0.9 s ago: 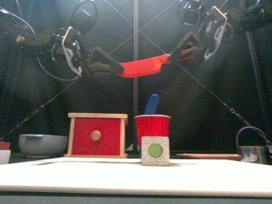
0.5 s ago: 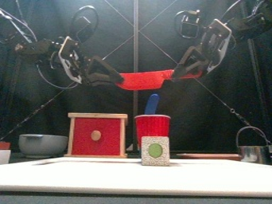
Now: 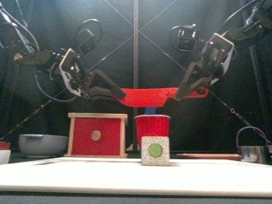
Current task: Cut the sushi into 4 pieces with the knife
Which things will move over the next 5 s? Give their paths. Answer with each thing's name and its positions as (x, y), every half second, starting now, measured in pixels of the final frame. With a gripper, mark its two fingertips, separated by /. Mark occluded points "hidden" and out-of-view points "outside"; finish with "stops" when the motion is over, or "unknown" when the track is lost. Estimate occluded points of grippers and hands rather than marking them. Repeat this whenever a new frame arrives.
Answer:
red plastic knife: (159, 96) (163, 108) (165, 120) (166, 125) (166, 126) (166, 140) (166, 139) (166, 128) (165, 117) (166, 124) (169, 136)
robot's left gripper: (112, 95)/(112, 95) (110, 106)/(110, 106) (111, 117)/(111, 117) (110, 123)/(110, 123) (108, 129)/(108, 129) (105, 141)/(104, 141) (103, 158)/(103, 158) (111, 142)/(110, 142) (107, 120)/(107, 120) (104, 126)/(103, 126) (101, 136)/(101, 136)
robot's right gripper: (177, 93)/(176, 94) (183, 104)/(183, 106) (187, 118)/(187, 119) (187, 126)/(187, 127) (186, 126)/(185, 126) (187, 136)/(186, 137) (189, 146)/(189, 147) (185, 135)/(185, 136) (187, 115)/(186, 116) (189, 117)/(189, 118) (192, 124)/(191, 126)

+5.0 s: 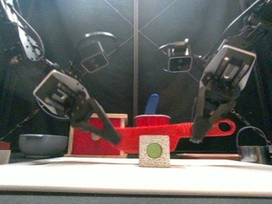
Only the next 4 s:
red plastic knife: (169, 136) (173, 144) (174, 142) (170, 127) (165, 112) (169, 130) (173, 148) (181, 149) (181, 149)
robot's left gripper: (101, 136)/(101, 136) (97, 164)/(97, 164) (99, 165)/(99, 165) (103, 146)/(103, 146) (104, 115)/(103, 114) (100, 127)/(100, 126) (95, 150)/(95, 150) (93, 168)/(92, 168) (94, 167)/(93, 168)
robot's right gripper: (192, 124)/(191, 126) (197, 148)/(197, 149) (197, 150)/(197, 151) (191, 136)/(190, 136) (190, 111)/(190, 112) (195, 121)/(195, 122) (198, 143)/(197, 144) (200, 155)/(200, 156) (200, 154)/(199, 155)

